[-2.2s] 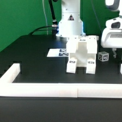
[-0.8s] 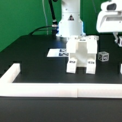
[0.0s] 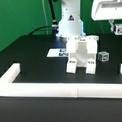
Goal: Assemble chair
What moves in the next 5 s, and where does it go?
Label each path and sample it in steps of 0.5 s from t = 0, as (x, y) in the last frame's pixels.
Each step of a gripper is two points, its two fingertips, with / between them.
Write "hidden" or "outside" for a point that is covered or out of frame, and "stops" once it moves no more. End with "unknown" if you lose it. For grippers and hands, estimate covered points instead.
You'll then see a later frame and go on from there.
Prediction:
white tagged cube nut: (119, 29) (111, 25) (107, 24) (99, 26) (97, 27) (95, 29) (93, 31) (93, 33) stops
gripper: (117, 35)/outside (104, 26)/(112, 25) (103, 26)/(110, 26) (96, 28)/(103, 27) (93, 29)/(101, 28) (91, 31)/(98, 30) (90, 33)/(97, 32) (89, 35)/(96, 35) (89, 36)/(97, 36) stops

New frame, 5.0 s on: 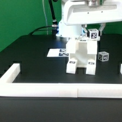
white tagged cube nut: (93, 34) (93, 34) (94, 34) (94, 34) (95, 34) (97, 35) (98, 35) stops
white toy chair: (82, 54) (83, 54) (84, 54) (85, 54) (86, 54) (89, 54) (90, 54) stops
gripper: (89, 36)/(97, 35) (89, 36)/(97, 36) (89, 36)/(97, 36) (91, 35)/(97, 36) (92, 35)/(97, 37) (95, 35)/(98, 37) (98, 35)/(99, 37) (97, 34)/(101, 38) (93, 33)/(106, 37) (91, 35)/(108, 36) (90, 36)/(109, 35)

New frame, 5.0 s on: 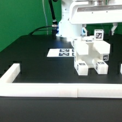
gripper: (90, 36)/(109, 35) (92, 36)/(107, 35) (95, 36)/(103, 35) (95, 35)/(104, 35) (96, 35)/(103, 36) (97, 35)/(103, 36) (98, 34)/(103, 36) (96, 33)/(106, 37) (93, 34)/(109, 36) (92, 34)/(111, 35) (92, 35)/(110, 34)

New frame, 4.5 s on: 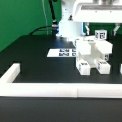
white tagged cube nut: (101, 35) (101, 35) (101, 35) (101, 35) (101, 35) (102, 35) (103, 35) (103, 35) stops
white toy chair: (92, 54) (92, 54) (92, 54) (92, 54) (92, 54) (93, 54) (94, 54) stops
gripper: (92, 34)/(111, 35) (92, 35)/(110, 34) (96, 35)/(105, 35) (97, 35)/(105, 35) (97, 35)/(105, 35) (98, 35)/(105, 36) (99, 34)/(106, 36) (99, 34)/(108, 37) (97, 33)/(113, 36) (97, 33)/(116, 34) (97, 34)/(115, 33)

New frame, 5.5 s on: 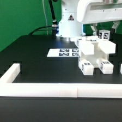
gripper: (97, 35)/(112, 33) (101, 35)/(108, 34) (101, 34)/(109, 34) (101, 34)/(109, 34) (99, 34)/(111, 35) (97, 34)/(116, 34) (97, 35)/(114, 33) (100, 36)/(111, 33) (101, 36)/(109, 33) (103, 35)/(106, 33) (102, 35)/(107, 34)

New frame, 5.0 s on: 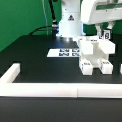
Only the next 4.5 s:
white tagged cube nut: (104, 35) (105, 35) (105, 35) (105, 35) (106, 35) (107, 35) stops
white toy chair: (95, 54) (95, 54) (96, 54) (97, 54) (98, 54) (99, 54) stops
gripper: (102, 35)/(107, 34) (101, 35)/(108, 34) (101, 34)/(109, 34) (101, 34)/(109, 35) (102, 34)/(110, 35) (101, 34)/(113, 35) (99, 34)/(118, 35) (100, 35)/(118, 35) (100, 35)/(116, 34) (103, 35)/(113, 34)

